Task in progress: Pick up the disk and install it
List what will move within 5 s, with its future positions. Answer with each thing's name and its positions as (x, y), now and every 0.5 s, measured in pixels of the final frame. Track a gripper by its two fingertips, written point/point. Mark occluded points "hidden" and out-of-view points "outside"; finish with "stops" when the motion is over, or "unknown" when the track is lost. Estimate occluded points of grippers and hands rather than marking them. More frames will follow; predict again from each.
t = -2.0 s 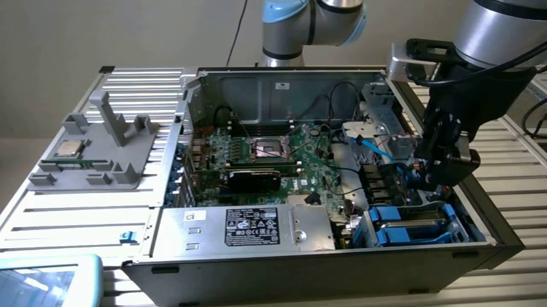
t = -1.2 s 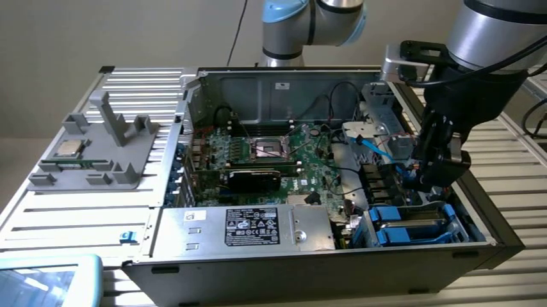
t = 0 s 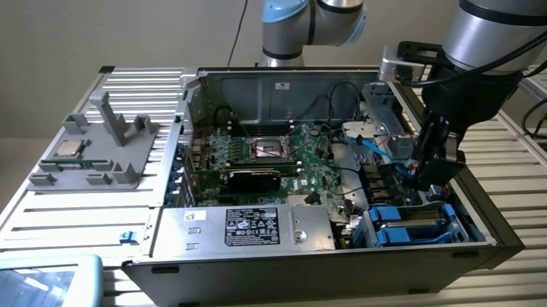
gripper: (420, 159)/(419, 186) (419, 164)/(419, 182) (419, 166)/(419, 179) (417, 165)/(417, 179) (417, 167)/(417, 181) (418, 170)/(418, 184) (419, 171)/(419, 185) (419, 172)/(418, 186) (418, 173)/(417, 187) (415, 174)/(413, 188) (413, 175)/(411, 189)

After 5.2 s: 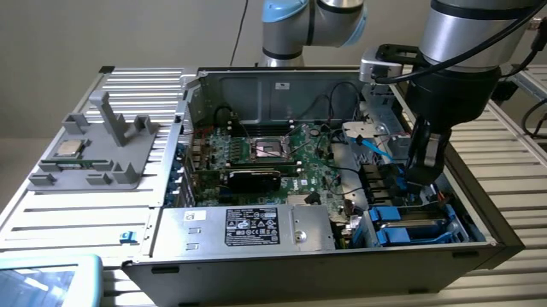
gripper: (413, 175)/(411, 189) (413, 175)/(411, 189) (413, 170)/(411, 192) (419, 161)/(416, 185) (426, 150)/(424, 174) (435, 143)/(434, 167) (440, 142)/(439, 167) (440, 142)/(439, 167) (440, 142)/(439, 167) (440, 142)/(439, 167) (442, 145)/(441, 171)

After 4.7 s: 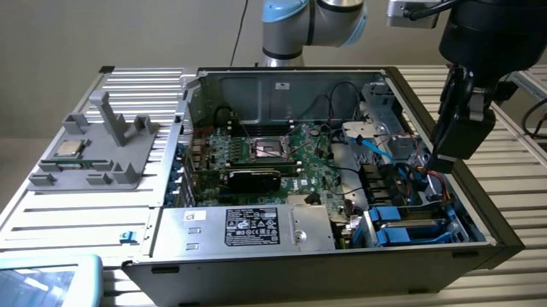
gripper: (440, 142)/(439, 168) (443, 146)/(442, 172) (441, 146)/(442, 172) (439, 145)/(443, 172) (436, 145)/(443, 172) (436, 149)/(443, 177) (435, 152)/(443, 181) (433, 156)/(441, 185) (431, 156)/(440, 185) (433, 154)/(444, 184) (432, 154)/(445, 183)

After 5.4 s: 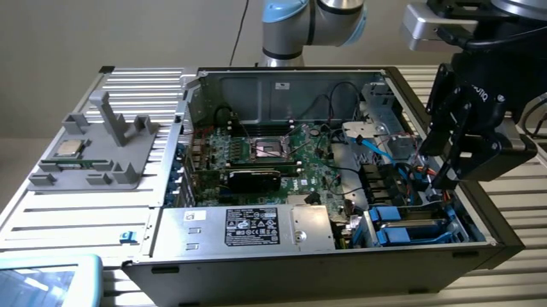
gripper: (429, 155)/(443, 184) (430, 158)/(444, 188) (436, 164)/(447, 189) (437, 169)/(448, 195) (436, 176)/(447, 203) (435, 177)/(446, 205) (436, 178)/(448, 206) (435, 179)/(449, 206) (435, 178)/(450, 205) (435, 177)/(451, 205) (437, 177)/(454, 204)

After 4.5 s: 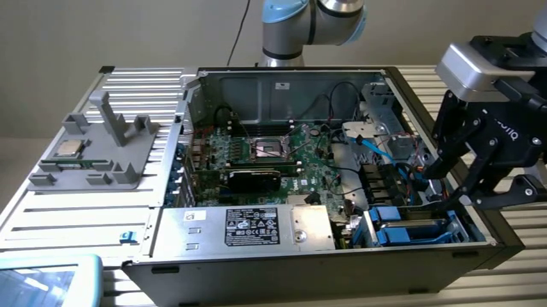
gripper: (435, 177)/(451, 205) (437, 177)/(454, 204) (443, 176)/(461, 203) (444, 174)/(462, 201) (446, 175)/(464, 202) (447, 176)/(465, 203) (447, 176)/(465, 203) (448, 180)/(465, 208) (446, 182)/(462, 210) stops

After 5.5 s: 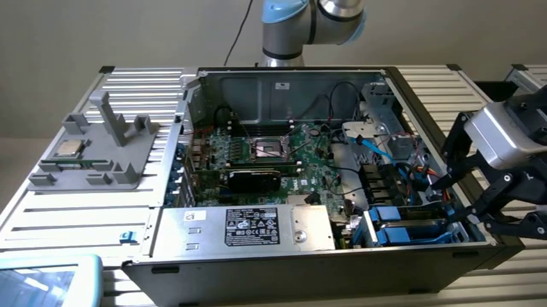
gripper: (441, 188)/(457, 216) (437, 191)/(454, 219) (433, 193)/(451, 221) (432, 194)/(451, 221) (432, 194)/(451, 221) (432, 194)/(450, 221) (430, 194)/(449, 221) (429, 193)/(447, 219) stops

